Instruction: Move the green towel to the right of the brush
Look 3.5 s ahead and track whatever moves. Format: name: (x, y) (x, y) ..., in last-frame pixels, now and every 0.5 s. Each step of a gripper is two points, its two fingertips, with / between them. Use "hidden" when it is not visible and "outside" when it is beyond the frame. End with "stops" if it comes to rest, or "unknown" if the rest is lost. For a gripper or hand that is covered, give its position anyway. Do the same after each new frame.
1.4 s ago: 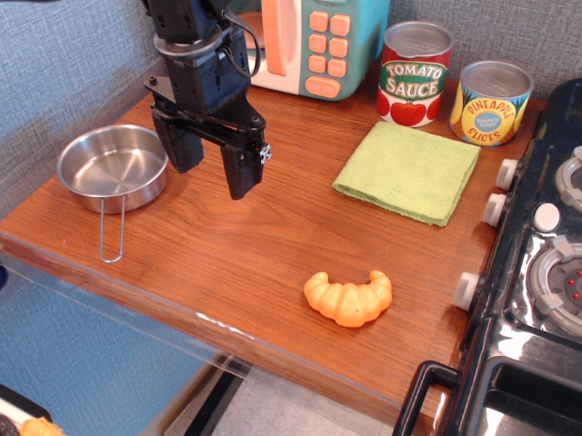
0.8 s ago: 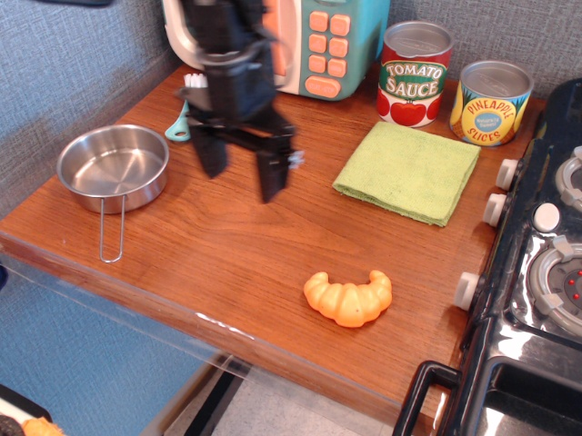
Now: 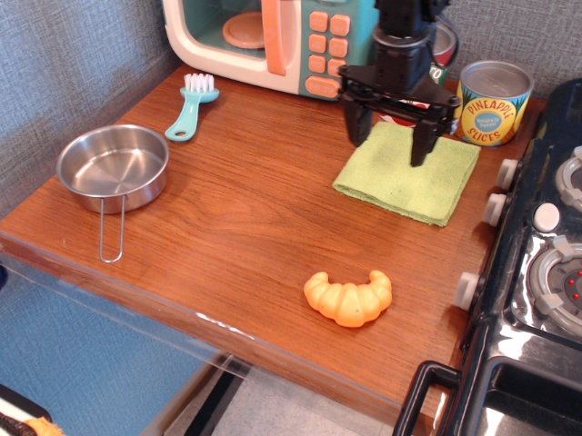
green towel: (407, 172) (407, 172) (407, 172) (348, 155) (265, 135) (244, 134) (249, 137) (255, 140)
black gripper: (357, 144)/(416, 164) (363, 160)/(419, 180) (366, 169)/(421, 190) (308, 153)/(360, 172) (227, 137)/(275, 151) (196, 125)/(243, 139) (182, 107)/(232, 123) (168, 89)/(221, 108)

